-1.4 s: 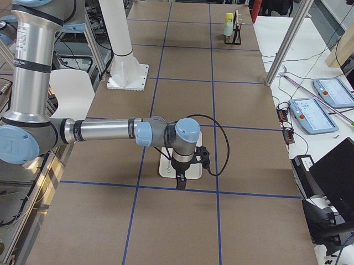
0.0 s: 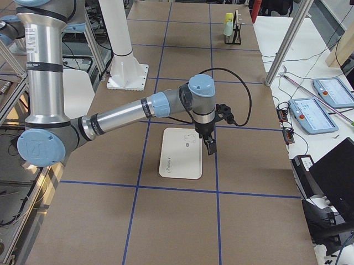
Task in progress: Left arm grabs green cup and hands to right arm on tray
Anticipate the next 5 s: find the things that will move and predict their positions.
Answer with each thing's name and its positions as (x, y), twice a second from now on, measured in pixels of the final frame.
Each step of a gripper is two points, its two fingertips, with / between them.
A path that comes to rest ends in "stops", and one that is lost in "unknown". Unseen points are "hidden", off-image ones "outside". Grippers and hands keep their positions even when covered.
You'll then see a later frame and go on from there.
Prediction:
pale green cup: (228, 29) (228, 29) (228, 29) (228, 29) (228, 29) (228, 29) (228, 29) (229, 28) (229, 27) (230, 27) (228, 21)
robot's left gripper: outside outside outside/(218, 1) (227, 6)/(226, 10) (231, 15)/(230, 20) (232, 22)/(231, 28) (231, 24)/(230, 31) (230, 24)/(229, 31) (230, 26)/(229, 30) (232, 23)/(231, 28) (228, 14)/(227, 19)
robot's right gripper: (201, 139)/(209, 155) (210, 138)/(220, 152) (216, 122)/(224, 136) (217, 114)/(224, 128) stops

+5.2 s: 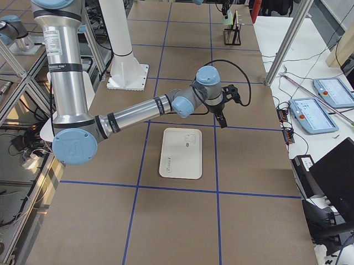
pale green cup: (227, 18) (225, 20) (223, 22) (217, 20) (210, 18) (204, 16) (195, 13) (188, 10) stops
robot's left gripper: (227, 9)/(225, 14) (226, 8)/(225, 13) (224, 18)/(224, 20) (221, 22)/(220, 23) (212, 22)/(211, 18) (203, 17)/(202, 10) (195, 14)/(194, 5) (189, 13)/(188, 4) stops
robot's right gripper: (217, 112)/(223, 126) (218, 98)/(224, 112) (219, 74)/(223, 89) (212, 55)/(216, 71) (202, 38)/(206, 54) (189, 22)/(194, 38) (184, 8)/(188, 23) (184, 5)/(188, 20) (185, 2)/(189, 17) (186, 2)/(188, 15) (186, 2)/(188, 12)

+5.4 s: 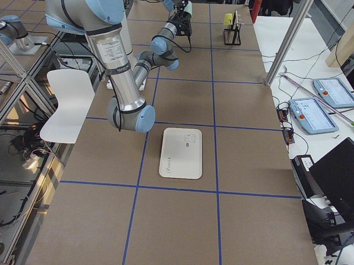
pale green cup: (186, 9) (186, 9) (186, 9) (186, 9) (190, 15) (199, 34) (207, 54) (211, 78) (214, 101) (204, 117) (198, 126)
robot's left gripper: (187, 15)/(186, 5) (187, 15)/(187, 6) (186, 15)/(186, 4) (187, 14)/(186, 0) (188, 15)/(188, 2) (191, 19)/(191, 7) (198, 28)/(198, 18) (206, 38)/(206, 34) (215, 28)/(214, 31) (213, 13)/(210, 19) outside/(202, 3)
robot's right gripper: (187, 4)/(188, 12) (186, 4)/(187, 11) (186, 4)/(186, 5) (186, 4)/(186, 5) (187, 9)/(187, 10) (196, 26)/(196, 27) (210, 48)/(210, 49) (218, 74)/(218, 74) (215, 97)/(215, 97) (204, 114)/(204, 115) (197, 124)/(197, 125)

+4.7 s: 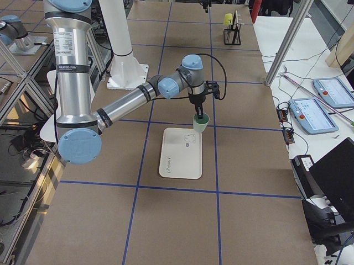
pale green cup: (201, 123) (197, 128) (193, 133) (191, 137) (188, 141) (186, 145) (186, 146) hidden hidden hidden (186, 146)
robot's left gripper: (211, 8)/(208, 14) outside/(199, 1) outside/(192, 2) outside/(189, 3) outside/(188, 3) outside/(189, 3) outside/(189, 3) outside/(188, 3) outside/(188, 2) outside outside
robot's right gripper: (201, 118)/(201, 118) (195, 125)/(195, 126) (193, 128)/(193, 129) (190, 138)/(190, 139) (188, 140)/(188, 141) (187, 140)/(187, 141) (186, 132)/(188, 142) (190, 132)/(193, 146) (190, 147)/(195, 162) (180, 168)/(185, 186) (177, 174)/(180, 193)

